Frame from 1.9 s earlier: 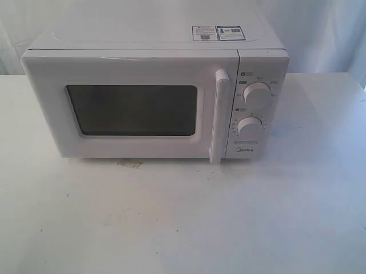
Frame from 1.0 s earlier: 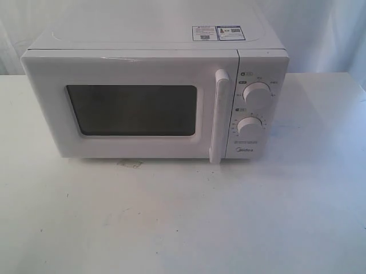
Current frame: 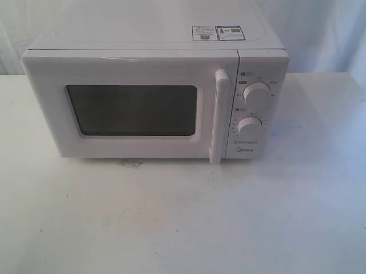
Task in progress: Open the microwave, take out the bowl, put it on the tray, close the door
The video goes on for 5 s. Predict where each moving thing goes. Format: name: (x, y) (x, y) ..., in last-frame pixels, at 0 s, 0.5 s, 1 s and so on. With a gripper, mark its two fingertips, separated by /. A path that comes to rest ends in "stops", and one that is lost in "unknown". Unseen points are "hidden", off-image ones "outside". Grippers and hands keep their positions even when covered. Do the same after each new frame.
robot's right gripper: outside outside outside (365, 84)/(365, 84) (225, 111)/(225, 111) (238, 111)/(238, 111) (229, 105)/(243, 85) (206, 111)/(220, 93) (201, 111)/(213, 94) (196, 127)/(198, 122) (202, 126)/(205, 121)

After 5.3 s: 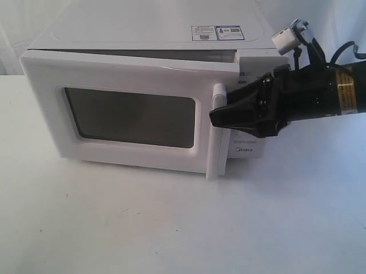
white microwave door: (132, 113) (132, 113) (131, 117) (99, 135) (59, 157) (36, 170) stops
robot's right gripper: (209, 117)/(224, 100) (245, 97)/(262, 89) (231, 105)/(231, 105) (230, 94)/(231, 94) (217, 118)/(217, 118) (161, 136)/(161, 136) (162, 129)/(162, 129) (156, 128)/(156, 127) (143, 142)/(144, 115) (144, 126)/(147, 101) (143, 119)/(147, 96)

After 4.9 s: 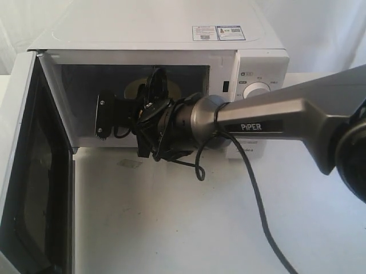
cream bowl: (153, 99) (153, 99) (154, 87) (166, 117) (282, 188) (318, 224) (329, 225) stops
robot's right gripper: (143, 119)/(148, 95) (144, 120)/(148, 97) (145, 108)/(145, 107) (136, 153)/(138, 152) (270, 207)/(272, 205) (293, 231)/(295, 230) (256, 199)/(270, 193) (272, 121)/(272, 121) (360, 138)/(360, 138) outside (365, 141)/(365, 141)

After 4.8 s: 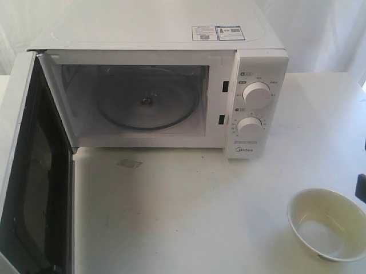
white microwave door: (37, 170) (37, 170) (37, 170) (37, 170) (133, 105) stops
robot's left gripper: outside outside outside outside (76, 61)/(77, 61) (13, 98)/(15, 99) outside stops
robot's right gripper: outside (364, 142)/(364, 142) (362, 147)/(362, 147) outside (346, 142)/(346, 142) (199, 102)/(199, 101) (187, 71)/(187, 71) (191, 73)/(191, 73) (194, 94)/(194, 94) (215, 71)/(215, 71) (215, 71)/(215, 71)

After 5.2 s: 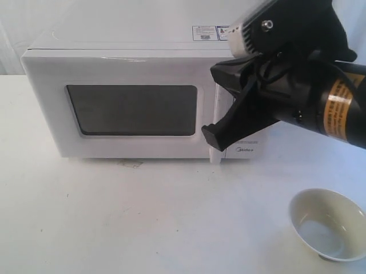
robot's right gripper: (213, 70)/(213, 70) (322, 74)/(322, 74) outside outside outside outside outside stops

